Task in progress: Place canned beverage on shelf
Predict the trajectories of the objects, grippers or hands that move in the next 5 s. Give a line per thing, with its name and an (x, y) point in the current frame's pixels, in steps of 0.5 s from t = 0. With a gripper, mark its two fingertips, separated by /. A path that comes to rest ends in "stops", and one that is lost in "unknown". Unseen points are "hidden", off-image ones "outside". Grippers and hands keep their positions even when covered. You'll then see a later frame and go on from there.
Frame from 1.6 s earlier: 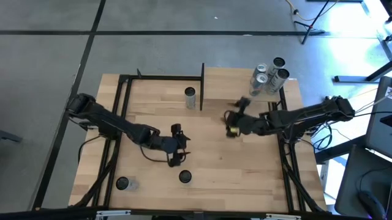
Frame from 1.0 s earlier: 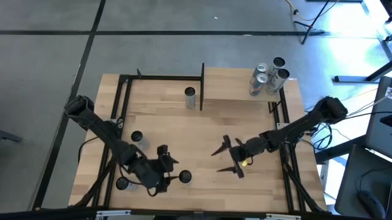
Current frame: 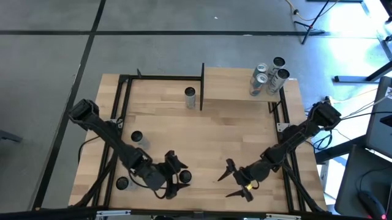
silver can with black top: (186, 177) (186, 177) (186, 177) (188, 178) (199, 158) (203, 153) (208, 148) stops
robot's left gripper: (188, 168)/(190, 184) (187, 168)/(188, 186) (188, 170)/(189, 187) (191, 172)/(191, 182) (203, 151)/(201, 161) (212, 136)/(208, 145) (214, 140)/(210, 149) (214, 138)/(209, 150) (192, 142)/(189, 155) (185, 147)/(183, 160) (185, 150)/(182, 163)
robot's right gripper: (225, 196)/(218, 181) (223, 194)/(217, 179) (223, 194)/(217, 179) (223, 193)/(217, 178) (222, 180)/(219, 165) (220, 148)/(223, 135) (220, 149)/(222, 135) (220, 151)/(222, 137) (215, 150)/(217, 136) (205, 144)/(208, 131) (209, 148)/(212, 135)

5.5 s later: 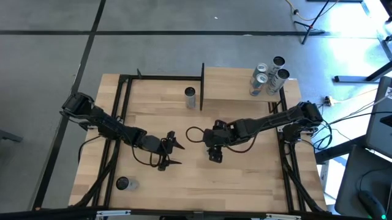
silver can with black top: (210, 146) (220, 123) (231, 99) (241, 76) (243, 74) stops
robot's left gripper: (185, 150)/(182, 163) (185, 150)/(182, 163) (185, 150)/(182, 163) (185, 150)/(182, 163) (185, 149)/(182, 162) (185, 149)/(182, 162) (185, 149)/(182, 162) (188, 142)/(186, 156) (180, 109)/(183, 122) (183, 89)/(187, 100) (189, 89)/(191, 99)
robot's right gripper: (207, 150)/(210, 137) (211, 145)/(212, 136) (226, 114)/(229, 104) (236, 79)/(240, 71) (241, 70)/(244, 62) (241, 71)/(244, 64) (242, 72)/(248, 59) (216, 84)/(218, 69) (208, 128)/(207, 113) (209, 143)/(209, 128) (206, 144)/(206, 129)

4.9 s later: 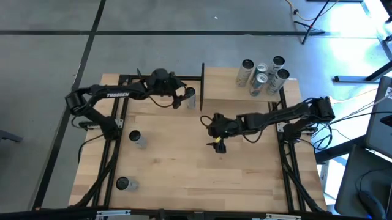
silver can with black top: (190, 98) (191, 103) (191, 123) (195, 145) (200, 157) (201, 158) stops
robot's left gripper: (188, 87)/(190, 97) (191, 91)/(192, 99) (191, 116)/(193, 123) (194, 138)/(197, 145) (198, 145)/(201, 157) (193, 142)/(195, 156) (193, 140)/(196, 153) (194, 147)/(196, 160) (191, 149)/(193, 162) (194, 141)/(198, 154) (194, 146)/(196, 160)
robot's right gripper: (206, 144)/(206, 129) (206, 143)/(206, 129) (208, 150)/(207, 135) (215, 161)/(215, 146) (215, 165)/(214, 149) (216, 176)/(213, 160) (212, 182)/(207, 166) (211, 174)/(208, 158) (214, 177)/(210, 161) (210, 180)/(206, 164) (213, 175)/(210, 159)

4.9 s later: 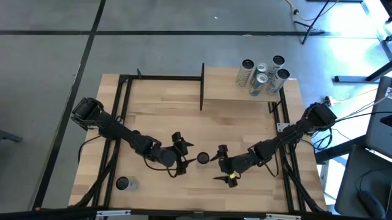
silver can with black top: (203, 160) (203, 159) (202, 161) (205, 155) (219, 127) (237, 90) (241, 84) (241, 84) (243, 84) stops
robot's left gripper: (194, 146)/(197, 159) (193, 146)/(196, 159) (193, 146)/(195, 159) (193, 147)/(195, 160) (189, 147)/(190, 160) (189, 140)/(191, 154) (190, 139)/(191, 152) (190, 139)/(191, 152) (190, 139)/(191, 152) (191, 139)/(192, 152) (171, 132)/(174, 146)
robot's right gripper: (212, 177)/(208, 161) (211, 169)/(209, 152) (203, 170)/(199, 154) (200, 163)/(198, 153) (215, 125)/(218, 115) (235, 87)/(241, 80) (238, 82)/(244, 75) (237, 84)/(245, 75) (237, 81)/(249, 69) (220, 114)/(222, 98) (206, 147)/(203, 131)

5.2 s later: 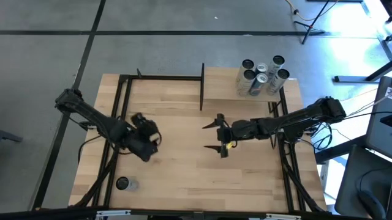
robot's left gripper: (154, 126)/(160, 138) (138, 127)/(144, 138) (131, 128)/(138, 139) (131, 132)/(138, 142) (138, 137)/(143, 145) (157, 146)/(160, 154) (179, 143)/(180, 153) (181, 142)/(182, 154) (171, 127)/(173, 141) (170, 124)/(175, 136) (176, 129)/(179, 141)
robot's right gripper: (204, 146)/(203, 129) (203, 145)/(202, 129) (204, 147)/(202, 131) (204, 147)/(202, 131) (204, 147)/(202, 130) (208, 149)/(208, 133) (211, 150)/(210, 134) (211, 150)/(210, 134) (210, 157)/(208, 141) (198, 172)/(192, 156) (193, 173)/(187, 158)

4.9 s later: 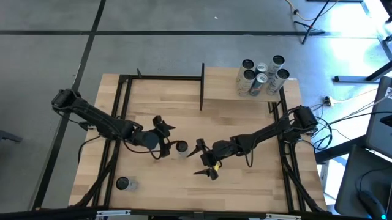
silver can with black top: (183, 150) (184, 150) (184, 150) (185, 150) (185, 150) (188, 146) (204, 127) (217, 97) (223, 74) stops
robot's left gripper: (176, 128)/(179, 140) (178, 132)/(181, 144) (177, 139)/(179, 151) (175, 140)/(177, 153) stops
robot's right gripper: (193, 173)/(187, 158) (190, 167)/(186, 151) (194, 161)/(191, 145) (192, 154)/(191, 139) (183, 154)/(183, 138) (181, 154)/(181, 140) (192, 140)/(191, 130) (219, 89)/(222, 79) (222, 69)/(224, 61) (220, 72)/(223, 64) (221, 72)/(224, 65)

